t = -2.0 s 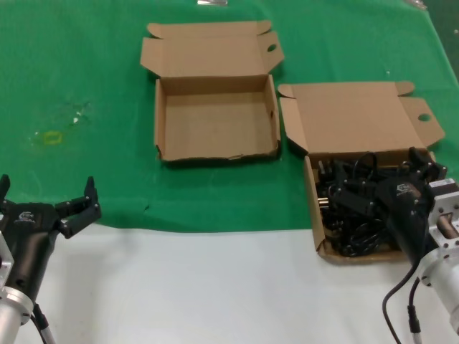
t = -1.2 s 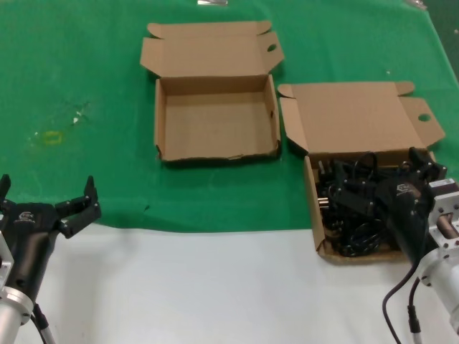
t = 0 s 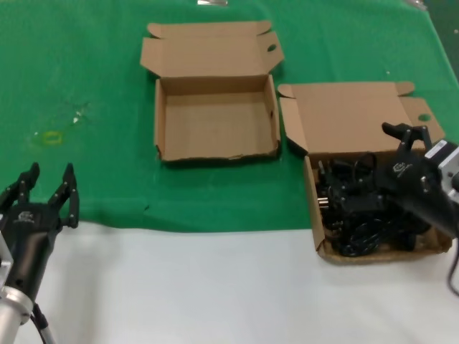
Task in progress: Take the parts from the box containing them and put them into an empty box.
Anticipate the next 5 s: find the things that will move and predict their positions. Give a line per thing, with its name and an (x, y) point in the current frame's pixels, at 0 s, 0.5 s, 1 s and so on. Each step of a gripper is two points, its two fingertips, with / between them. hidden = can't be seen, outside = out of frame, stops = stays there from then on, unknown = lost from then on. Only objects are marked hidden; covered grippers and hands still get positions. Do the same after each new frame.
black bundled power cord: (369, 183) (369, 183) (369, 183) (369, 183) (369, 183) (369, 183) (368, 179) (364, 155) (315, 122) (231, 108) (221, 107)
robot's left gripper: (29, 173)/(67, 172) (41, 171)/(57, 170) (47, 170)/(52, 170) stops
robot's right gripper: (330, 174)/(385, 127) (369, 222)/(384, 152) (402, 225)/(388, 156) (386, 214)/(368, 149) (384, 211)/(369, 156) (384, 209)/(375, 172) (382, 196)/(378, 180) (381, 169)/(379, 158) (319, 131)/(318, 120) (235, 116)/(235, 106) (212, 111)/(212, 102)

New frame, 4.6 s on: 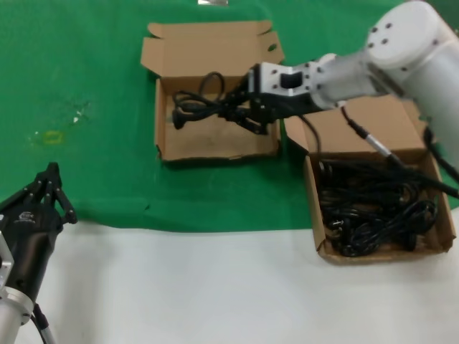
black bundled power cord: (219, 105) (221, 108) (224, 111) (226, 116) (226, 122) stops
robot's left gripper: (47, 170)/(52, 170) (47, 170)/(52, 170) (47, 170)/(52, 170) (47, 170)/(52, 170) (47, 170)/(52, 170) (47, 170)/(52, 170) (41, 171)/(57, 170) (30, 173)/(67, 172) (15, 177)/(79, 176) (5, 182)/(85, 180) (3, 182)/(86, 180)
robot's right gripper: (224, 114)/(224, 104) (214, 111)/(214, 102) (220, 114)/(220, 104) (226, 117)/(225, 102) (227, 116)/(228, 83) (226, 121)/(229, 67) (209, 148)/(222, 85) (197, 168)/(226, 111) (214, 172)/(258, 127) (258, 171)/(314, 139) (323, 169)/(390, 151)

